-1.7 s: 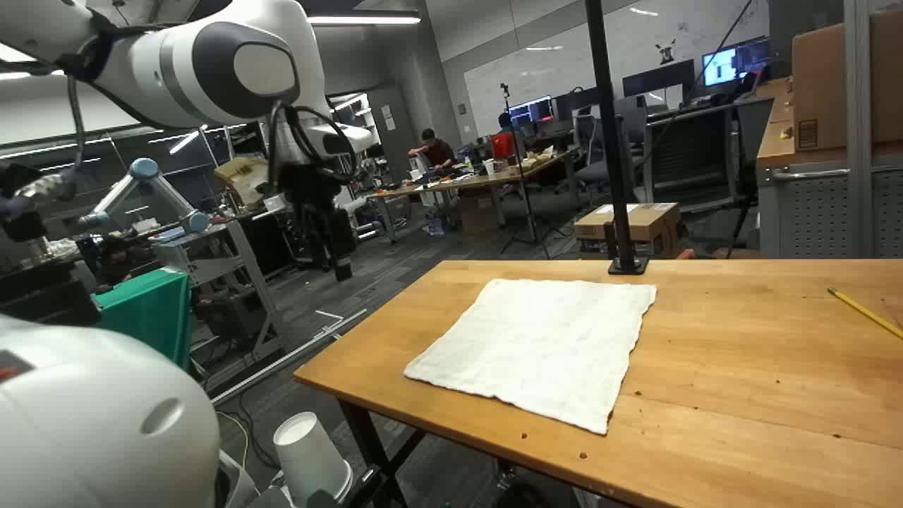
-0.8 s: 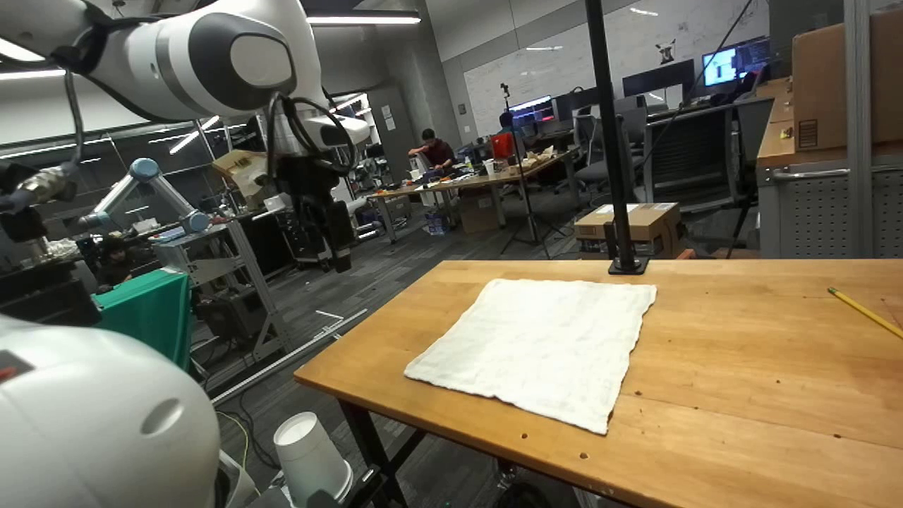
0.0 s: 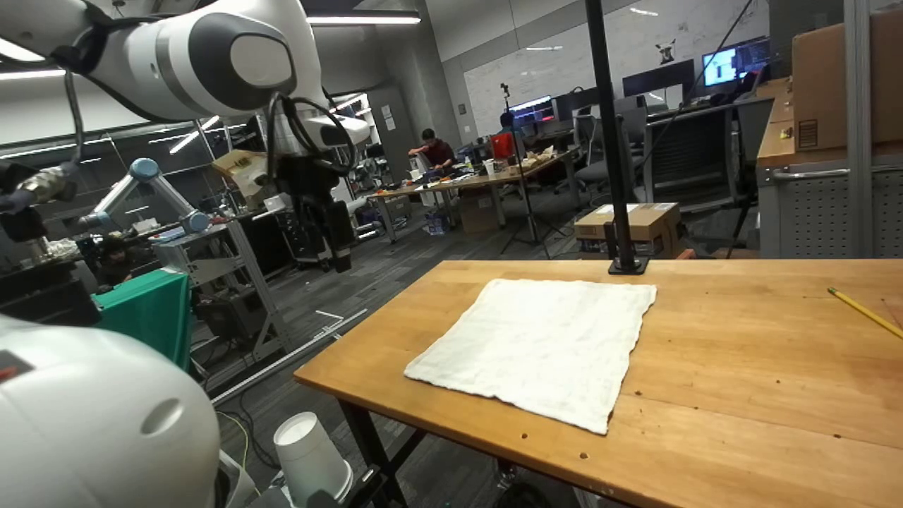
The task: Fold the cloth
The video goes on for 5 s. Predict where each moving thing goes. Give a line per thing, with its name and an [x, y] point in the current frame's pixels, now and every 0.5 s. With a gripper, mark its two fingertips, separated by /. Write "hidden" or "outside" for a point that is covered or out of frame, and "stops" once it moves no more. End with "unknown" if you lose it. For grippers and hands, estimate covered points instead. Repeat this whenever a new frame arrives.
gripper: [347, 269]/[322, 253] [347, 269]/[322, 253] [348, 273]/[323, 257] [392, 281]/[359, 274] [464, 291]/[423, 286] [552, 299]/[496, 290] [600, 322]/[535, 313] [625, 348]/[557, 337] [616, 387]/[550, 371] [598, 421]/[534, 402] [606, 441]/[541, 420]

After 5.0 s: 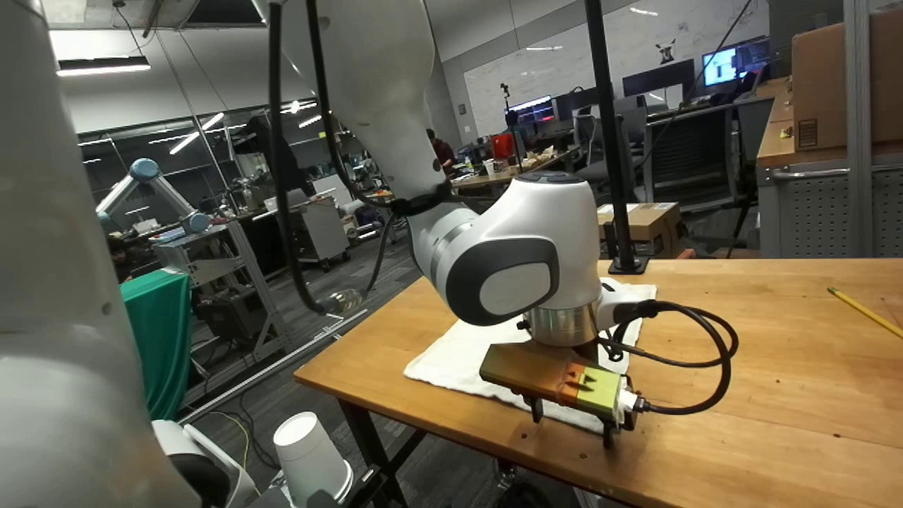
white cloth: [542, 347] [541, 347] [540, 346] [538, 345] [528, 336] [517, 326] [505, 316] [498, 309] [501, 306] stops
gripper: [606, 441]/[541, 420] [625, 418]/[561, 407] [622, 419]/[585, 412] [567, 423]/[566, 422] [499, 394]/[496, 394] [488, 333]/[486, 333] [471, 278]/[469, 278] [456, 275]/[454, 275] [476, 272]/[474, 272] [485, 275]/[483, 275] [499, 277]/[479, 279]

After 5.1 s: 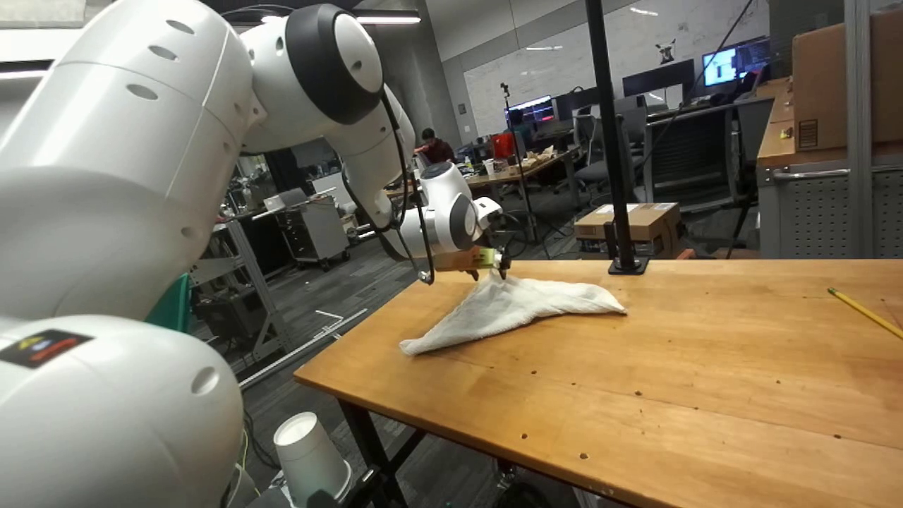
gripper: [503, 276]/[478, 278] [531, 271]/[498, 274] [568, 265]/[532, 270] [602, 270]/[563, 278] [618, 278]/[577, 286] [623, 297]/[583, 303] [613, 303]/[595, 305] [608, 304]/[605, 304] [594, 291]/[590, 292] [552, 257]/[549, 258] [507, 254]/[504, 255]

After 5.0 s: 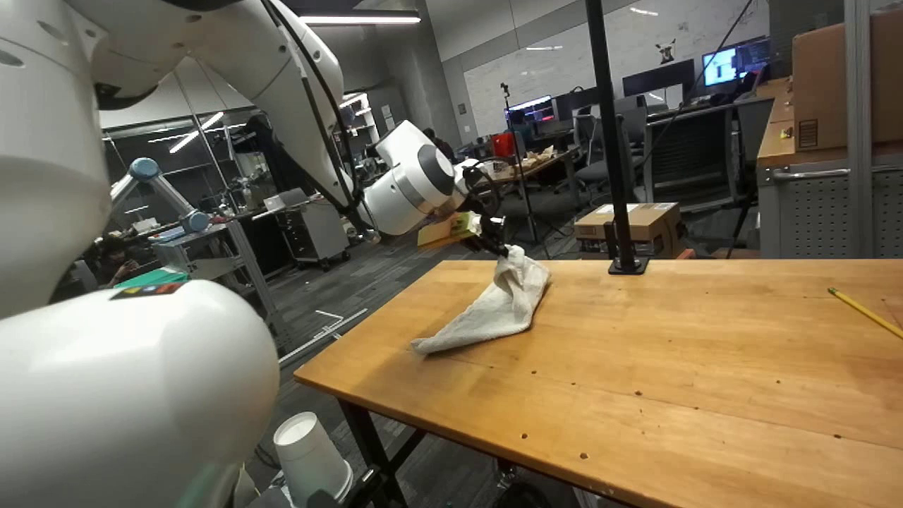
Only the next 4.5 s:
white cloth: [495, 305] [486, 311] [482, 314] [465, 328] [458, 336] stops
gripper: [507, 254]/[504, 255] [479, 264]/[477, 265] [466, 286]/[463, 286] [432, 320]/[429, 320] [427, 344]/[416, 347] [436, 350]/[408, 358] [460, 319]/[431, 324] [487, 256]/[464, 258] [493, 236]/[470, 239] [493, 237]/[470, 240]

